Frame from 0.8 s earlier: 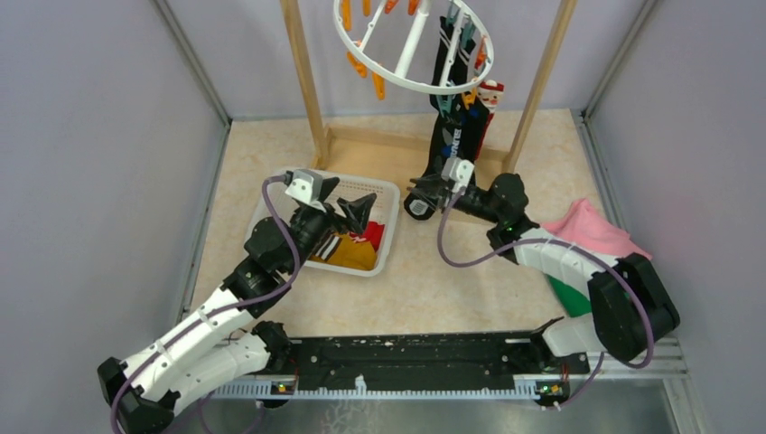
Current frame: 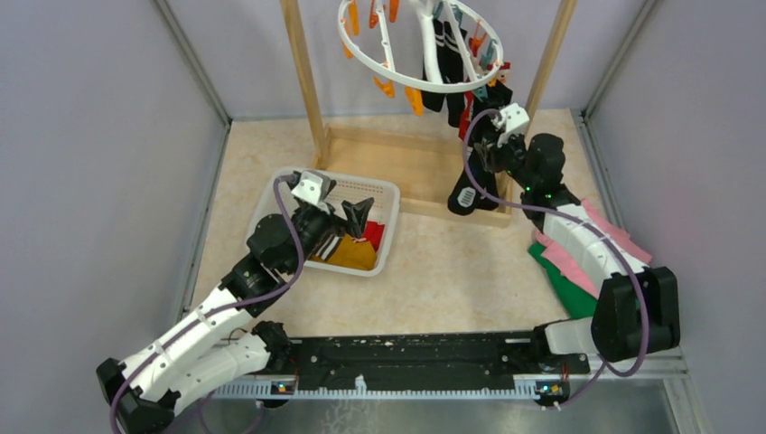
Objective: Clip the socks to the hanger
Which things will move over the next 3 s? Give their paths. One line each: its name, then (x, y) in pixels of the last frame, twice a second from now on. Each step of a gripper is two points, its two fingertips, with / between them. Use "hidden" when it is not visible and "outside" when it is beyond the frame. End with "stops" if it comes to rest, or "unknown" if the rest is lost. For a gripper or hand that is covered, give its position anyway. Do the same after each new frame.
black sock with white lettering: (476, 157) (469, 156) (461, 156) stops
black sock with grey patches: (488, 150) (479, 150) (469, 151) stops
robot's left gripper: (337, 182)/(372, 198) (339, 164)/(373, 178) (339, 158)/(373, 174) (334, 165)/(367, 181) stops
robot's right gripper: (474, 144)/(485, 138) (493, 165)/(525, 145) (526, 141)/(569, 138) (535, 139)/(580, 136) stops

